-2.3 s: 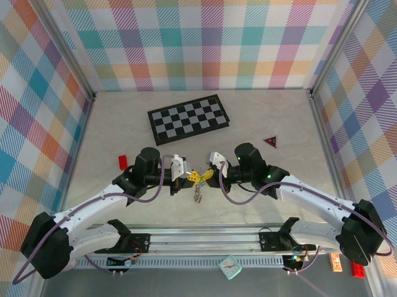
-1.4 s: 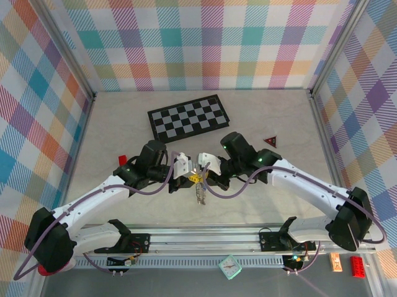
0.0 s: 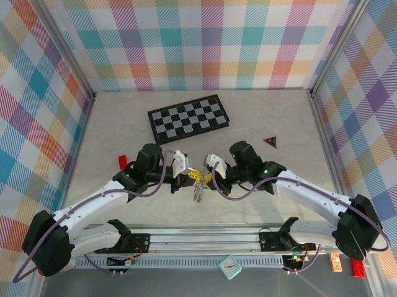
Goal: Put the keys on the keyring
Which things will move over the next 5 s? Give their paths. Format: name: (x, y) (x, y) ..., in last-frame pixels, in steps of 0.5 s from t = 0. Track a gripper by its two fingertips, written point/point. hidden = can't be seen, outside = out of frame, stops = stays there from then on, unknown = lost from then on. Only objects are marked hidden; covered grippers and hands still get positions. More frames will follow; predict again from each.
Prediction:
robot's right gripper: (204, 183)/(204, 183) (204, 185)/(205, 181) (204, 181)/(205, 176) (202, 180)/(202, 180) (204, 180)/(204, 180) (202, 181)/(202, 181) (204, 183)/(205, 176) (204, 185)/(205, 180) (203, 184)/(203, 184) (206, 185)/(207, 178) (202, 179)/(203, 175)

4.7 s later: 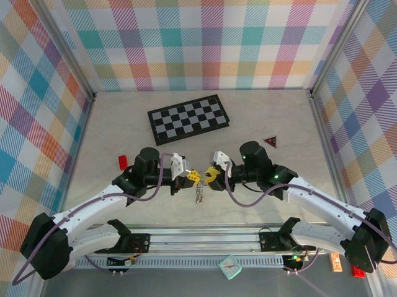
robot's right gripper: (204, 182)/(206, 176) (201, 178)/(202, 178) (203, 180)/(203, 180) (202, 179)/(202, 179) (201, 180)/(201, 180) (207, 187)/(208, 179) (204, 185)/(205, 182) (201, 185)/(201, 185) (202, 187)/(204, 181) (203, 186)/(206, 179) (200, 180)/(203, 174)

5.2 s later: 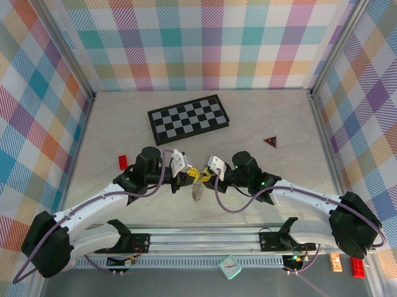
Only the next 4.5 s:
large metal keyring plate: (199, 185) (200, 185) (198, 184) (183, 179) (170, 179) (182, 184) (185, 185) stops
key with blue tag: (202, 178) (205, 176) (207, 174) hidden hidden hidden (216, 180) stops
robot's left gripper: (200, 175)/(200, 175) (199, 176)/(199, 176) (195, 165)/(199, 175) (147, 144)/(165, 150) (123, 148)/(145, 148) (119, 149)/(144, 148) (115, 152)/(139, 148) (121, 150)/(143, 147) (125, 153)/(146, 151) (124, 146)/(145, 144)
robot's right gripper: (200, 179)/(202, 175) (206, 175)/(206, 175) (207, 172)/(207, 172) (183, 171)/(183, 171) (181, 166)/(181, 166) (210, 179)/(210, 179) (228, 175)/(232, 167) (261, 151)/(272, 149) (262, 144)/(273, 143) (265, 142)/(276, 141)

